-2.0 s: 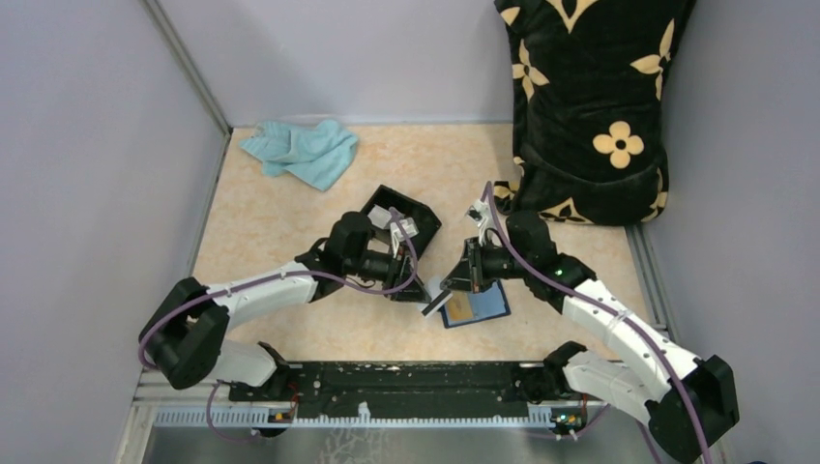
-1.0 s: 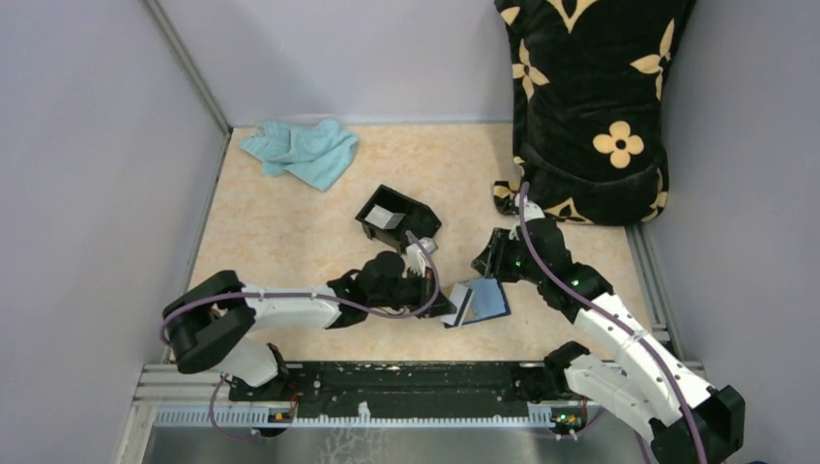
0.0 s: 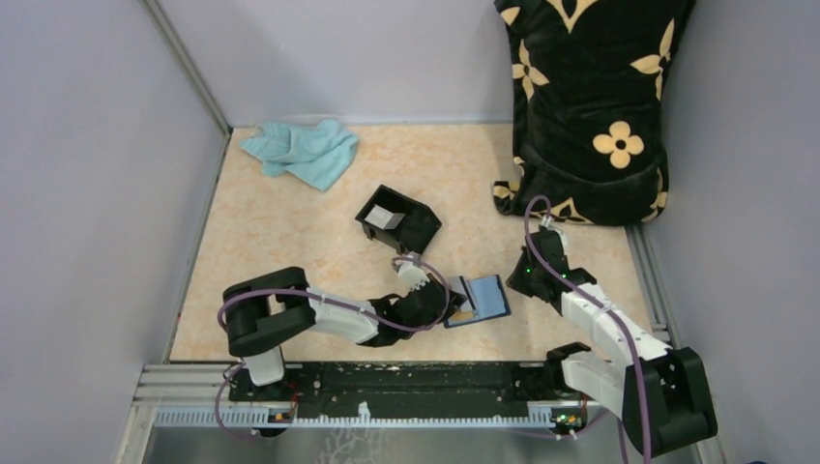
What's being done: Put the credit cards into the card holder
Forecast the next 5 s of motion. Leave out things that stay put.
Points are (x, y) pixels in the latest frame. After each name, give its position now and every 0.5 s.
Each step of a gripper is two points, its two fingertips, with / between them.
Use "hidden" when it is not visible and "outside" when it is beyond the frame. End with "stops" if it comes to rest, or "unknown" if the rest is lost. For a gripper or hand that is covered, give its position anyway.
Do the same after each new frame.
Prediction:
robot's left gripper: (464, 296)/(464, 296) (468, 297)/(468, 297) (468, 303)/(468, 303) (466, 305)/(466, 305) (467, 308)/(467, 308) (466, 311)/(466, 311) (463, 309)/(463, 309) (462, 306)/(462, 306) (461, 301)/(461, 301) (466, 307)/(466, 307) (468, 315)/(468, 315)

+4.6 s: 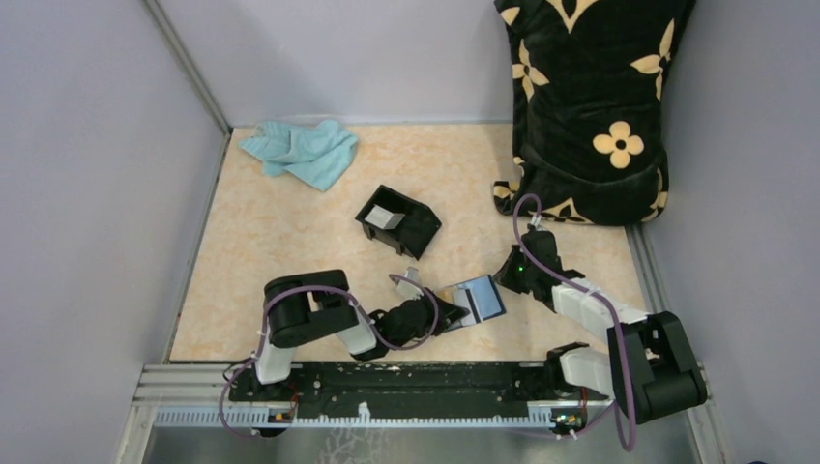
robot's left gripper: (468, 310)/(468, 310) (468, 315)/(468, 315) (468, 315)/(468, 315) (466, 315)/(466, 315) (467, 313)/(467, 313) (467, 317)/(467, 317) (459, 295)/(459, 295) (462, 296)/(462, 296) (466, 299)/(466, 299) (470, 301)/(478, 294) (462, 305)/(477, 296)

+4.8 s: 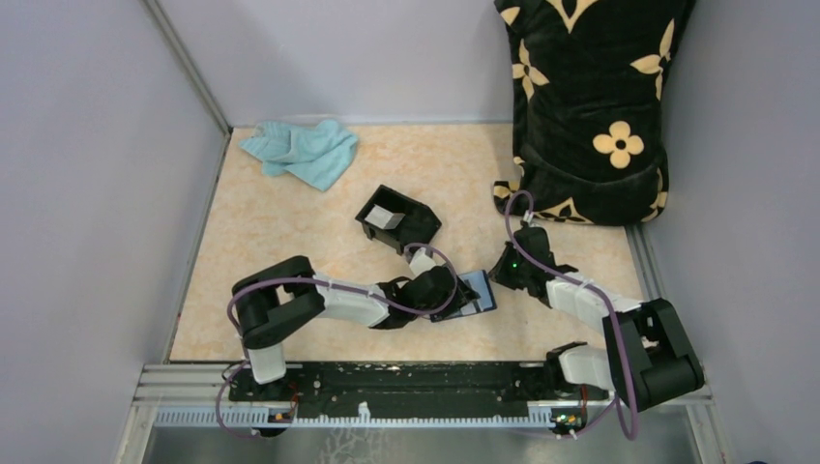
grey card with black stripe: (468, 297) (466, 299) (466, 299) (467, 299) (468, 299) (467, 298) (469, 298) (474, 301) (474, 306) (472, 310) (468, 314)
robot's left gripper: (464, 303)/(476, 296) (461, 305)/(478, 296) (459, 307)/(481, 299) (461, 309)/(484, 303) (459, 310)/(481, 303) (459, 310)/(480, 302) (462, 310)/(482, 301) (466, 311)/(483, 302) (471, 314)/(486, 303) (467, 320)/(481, 306) (460, 323)/(474, 308)
robot's right gripper: (489, 275)/(489, 275) (488, 275)/(489, 275) (488, 277)/(489, 278) (488, 280)/(489, 280) (488, 280)/(489, 280) (491, 286)/(492, 287) (486, 291)/(486, 291) (482, 286)/(482, 286) (476, 281)/(476, 281) (471, 287)/(472, 288) (467, 289)/(467, 289)

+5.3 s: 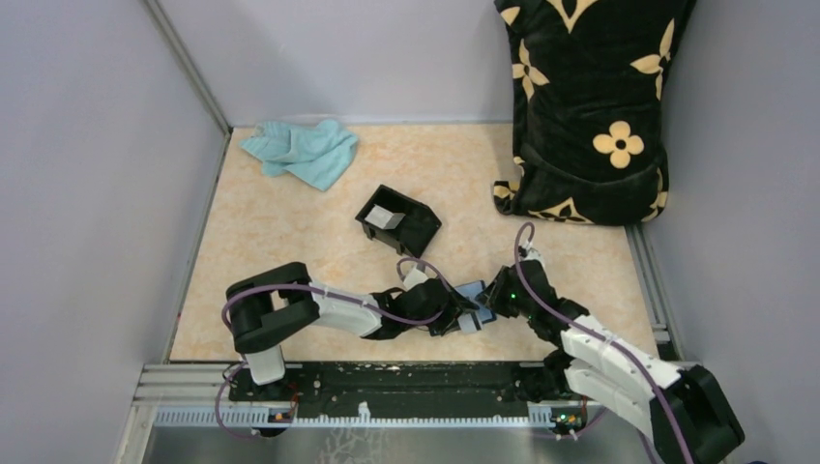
grey card with black stripe: (465, 317) (465, 317) (468, 314) (469, 315) (468, 308) (465, 310) (461, 312) (454, 317) (442, 324) (436, 330) (429, 316)
dark blue card holder: (460, 308) (460, 308) (460, 308) (461, 308) (460, 309) (458, 310) (454, 313) (445, 321) (432, 331) (427, 338) (418, 321)
robot's left gripper: (460, 323)/(472, 311) (460, 322)/(469, 313) (461, 321)/(469, 313) (465, 319)/(474, 311) (465, 319)/(476, 309) (460, 323)/(474, 311) (457, 327)/(471, 313) (453, 330)/(469, 315) (448, 339)/(466, 323) (437, 346)/(457, 329) (422, 305)/(441, 290)
robot's right gripper: (477, 297)/(481, 298) (485, 307)/(492, 309) (487, 326)/(487, 326) (478, 335)/(479, 335) (472, 325)/(473, 325) stops

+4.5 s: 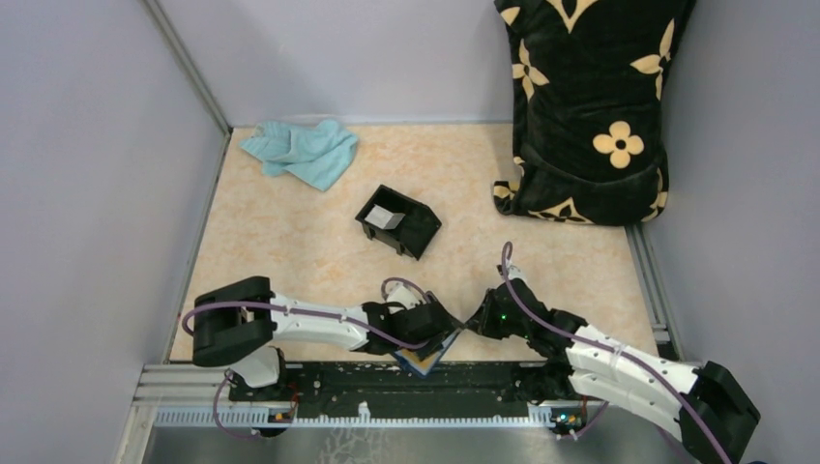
grey card with black stripe: (436, 331) (429, 315) (422, 299) (416, 291) (405, 297) (402, 296) (402, 296) (402, 296) (404, 296) stops
dark blue card holder: (427, 338) (418, 320) (409, 301) (401, 291) (390, 296) stops
robot's left gripper: (436, 346)/(456, 328) (422, 302)/(441, 288) (421, 285)/(443, 276) (405, 300)/(431, 296) (386, 306)/(412, 303) (388, 287)/(398, 286) (381, 291)/(381, 291) (384, 292)/(384, 292) (389, 291)/(389, 291) (394, 289)/(394, 289) (397, 291)/(397, 291)
robot's right gripper: (466, 324)/(466, 324) (469, 326)/(469, 326) (466, 314)/(466, 314) (462, 312)/(462, 312) (457, 306)/(457, 306) (449, 300)/(449, 300) (439, 294)/(439, 294) (433, 294)/(434, 294) (429, 294)/(429, 294) stops

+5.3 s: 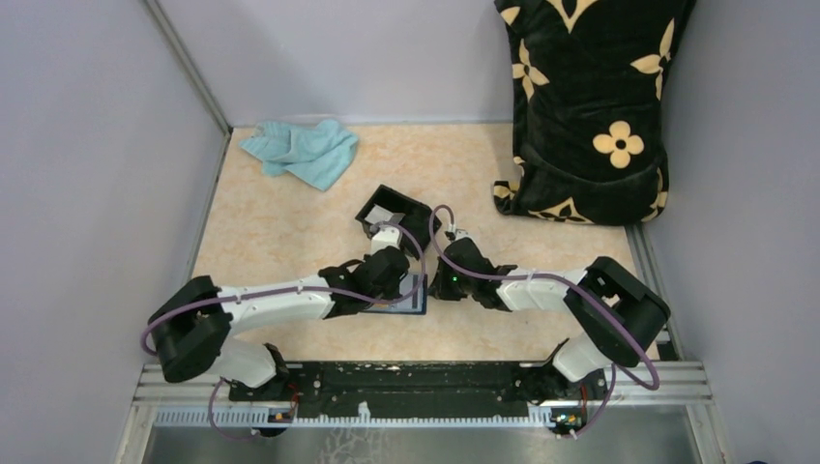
grey card with black stripe: (410, 292) (410, 292) (410, 291) (407, 289) (405, 288) (406, 289) (395, 281) hidden hidden hidden hidden
robot's left gripper: (396, 281)/(396, 281) (367, 284)/(375, 282) (352, 301)/(364, 299) (359, 301)/(367, 300) (362, 299)/(365, 299) (366, 296)/(369, 295) (370, 294)/(372, 294) (377, 299)/(378, 298) (377, 305)/(377, 305) (361, 312)/(363, 312) (354, 288)/(367, 285)
robot's right gripper: (428, 291)/(428, 291) (422, 289)/(434, 290) (417, 291)/(430, 292) (413, 290)/(425, 292) (411, 291)/(423, 293) (412, 296)/(424, 296) (397, 280)/(408, 280) (386, 284)/(398, 284) (375, 294)/(387, 293) (373, 301)/(385, 300) (374, 301)/(386, 300)

